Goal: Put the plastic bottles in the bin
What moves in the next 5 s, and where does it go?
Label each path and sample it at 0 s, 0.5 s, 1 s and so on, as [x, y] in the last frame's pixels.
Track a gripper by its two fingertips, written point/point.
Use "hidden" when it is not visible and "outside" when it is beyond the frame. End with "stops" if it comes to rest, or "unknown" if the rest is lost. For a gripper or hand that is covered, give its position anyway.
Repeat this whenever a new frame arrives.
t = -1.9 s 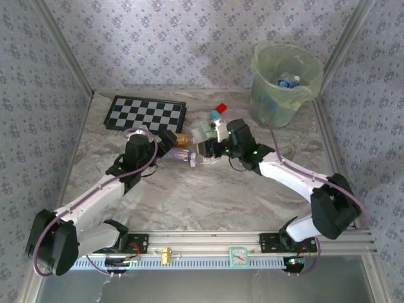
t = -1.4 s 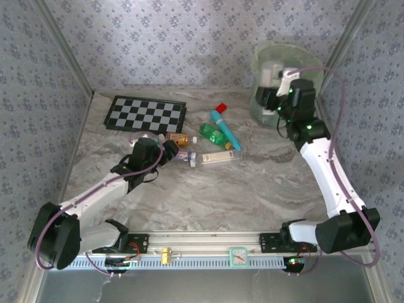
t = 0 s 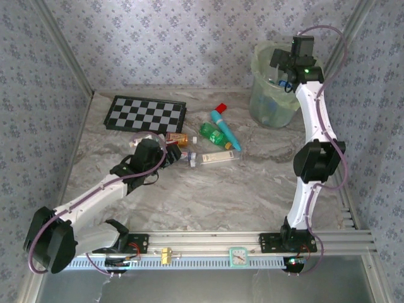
tall bottle with cream label: [217, 158] [217, 158] [217, 158] [217, 158] [217, 160] [215, 167] [214, 172] [220, 161] [227, 145] [261, 97] [296, 43]
left gripper: [167, 143]/[181, 153] [163, 142]/[176, 152] [159, 141]/[172, 151] [155, 140]/[167, 150] [153, 140]/[167, 150] [153, 140]/[167, 150] [154, 140]/[167, 150] [154, 140]/[168, 150] stops
right gripper: [271, 63]/[285, 63] [245, 93]/[258, 89] [219, 122]/[230, 115] [193, 151]/[203, 141] [194, 162]/[205, 151] [198, 176]/[207, 162] [201, 180]/[209, 167] [208, 166]/[217, 155] [215, 148]/[227, 139] [250, 99]/[263, 92] [283, 45]/[295, 37]

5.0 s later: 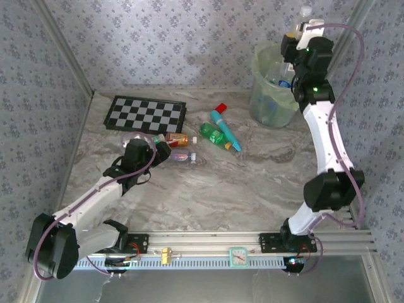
tall bottle with cream label: [296, 43] [291, 56] [285, 68] stops
water bottle with pink and blue label: [174, 155] [174, 155] [174, 155] [174, 155] [174, 155] [174, 156] [174, 156] [179, 164] [182, 169] [185, 169] [191, 160]
left gripper: [157, 140]/[170, 150] [157, 140]/[170, 151] [156, 141]/[169, 151] [160, 131]/[173, 140] [171, 123]/[179, 136] [175, 127]/[180, 142] [174, 134]/[179, 148] [180, 148]/[185, 162] [185, 160]/[191, 174] [187, 166]/[191, 178] [192, 163]/[197, 173]
right gripper: [283, 45]/[295, 37] [278, 55]/[292, 50] [273, 65]/[289, 62] [268, 70]/[287, 64] [241, 107]/[253, 97] [218, 138]/[228, 127] [210, 155]/[220, 144] [210, 154]/[220, 144] [210, 154]/[220, 143] [210, 154]/[220, 143] [206, 150]/[217, 139]

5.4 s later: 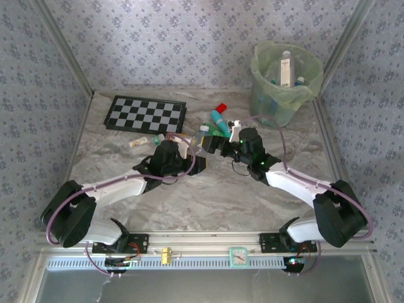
water bottle with pink and blue label: [198, 148] [205, 152] [211, 150] [252, 101] [276, 62] [273, 58] [273, 65] [270, 64] stops
left gripper: [199, 156]/[205, 165] [203, 158]/[210, 168] [196, 155]/[211, 165] [184, 145]/[196, 156] [182, 147]/[194, 159] [183, 149]/[194, 161] [182, 150]/[194, 162] [177, 141]/[188, 152] [177, 121]/[184, 133] [183, 115]/[187, 130] [186, 120]/[189, 134]
right gripper: [202, 145]/[213, 134] [201, 143]/[213, 136] [209, 140]/[220, 135] [249, 92]/[265, 85] [272, 53]/[289, 47] [267, 44]/[282, 42] [264, 57]/[282, 52] [265, 50]/[285, 44] [242, 92]/[256, 82] [221, 134]/[231, 123] [219, 145]/[230, 134]

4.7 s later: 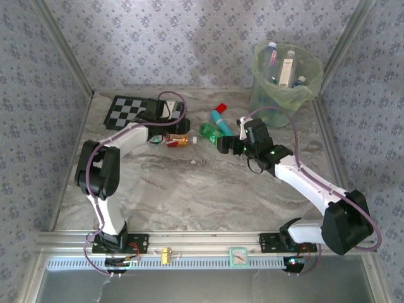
orange bottle with red label: [181, 140] [182, 142] [184, 143] [185, 143] [190, 140] [199, 141] [204, 142] [206, 141] [228, 127] [274, 90] [298, 68]
left gripper: [186, 114]/[189, 129] [186, 124]/[190, 138] [188, 135]/[192, 148] [186, 141]/[191, 152] [189, 140]/[195, 150] [195, 144]/[203, 153] [199, 146]/[208, 155] [196, 144]/[209, 154] [186, 138]/[200, 148] [170, 134]/[183, 145] [163, 135]/[176, 147]
right gripper: [218, 146]/[228, 134] [220, 145]/[231, 133] [221, 145]/[231, 133] [221, 145]/[231, 134] [218, 143]/[228, 132] [210, 137]/[221, 127] [202, 135]/[215, 128] [202, 137]/[213, 131] [222, 124]/[234, 118] [265, 88]/[280, 82] [288, 64]/[303, 60]

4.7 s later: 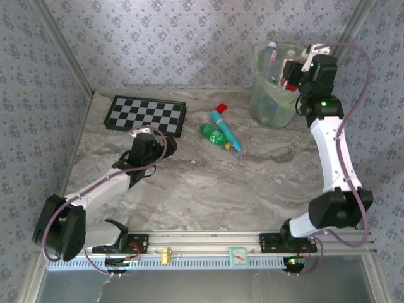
orange bottle with red label: [295, 71] [299, 65] [300, 71] [301, 80] stops
clear bottle with green neck band: [143, 143] [143, 143] [143, 143] [143, 143] [143, 143] [143, 143] [143, 143] [142, 143] [154, 139] [178, 135] [190, 139]
left gripper: [163, 134]/[176, 146] [163, 135]/[176, 147] [162, 136]/[175, 148] [159, 136]/[172, 148] [149, 134]/[162, 145] [146, 132]/[156, 144] [147, 134]/[152, 146] [145, 139]/[151, 149] [156, 138]/[164, 147] [179, 139]/[188, 146] [189, 142]/[199, 149]
right gripper: [285, 69]/[300, 63] [291, 61]/[305, 58] [289, 62]/[307, 61] [285, 63]/[306, 62] [270, 73]/[288, 68] [238, 108]/[250, 97] [223, 130]/[233, 118] [220, 133]/[231, 121] [214, 132]/[224, 120] [203, 129]/[213, 117] [193, 128]/[202, 118]

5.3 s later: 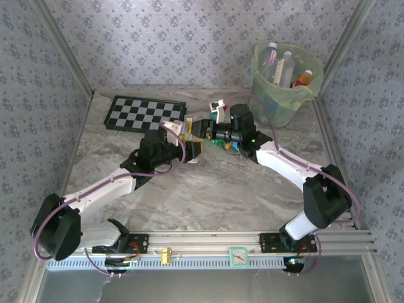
clear bottle with green neck band: [193, 139] [206, 131] [264, 83] [293, 63] [300, 63] [299, 72] [301, 76] stops
left gripper: [191, 141]/[202, 148] [184, 134]/[203, 145] [176, 130]/[193, 140] [172, 128]/[188, 138] [172, 128]/[187, 138] [171, 128]/[187, 138] [167, 127]/[182, 136] [153, 126]/[169, 134] [141, 128]/[157, 134] [133, 133]/[149, 139] [131, 135]/[147, 141]
right gripper: [190, 129]/[198, 122] [202, 122]/[211, 116] [258, 79]/[271, 74] [287, 58]/[301, 55] [296, 54]/[309, 54] [294, 62]/[309, 62] [294, 58]/[314, 58] [260, 91]/[276, 83] [222, 125]/[233, 114] [204, 135]/[215, 124] [199, 144]/[212, 132]

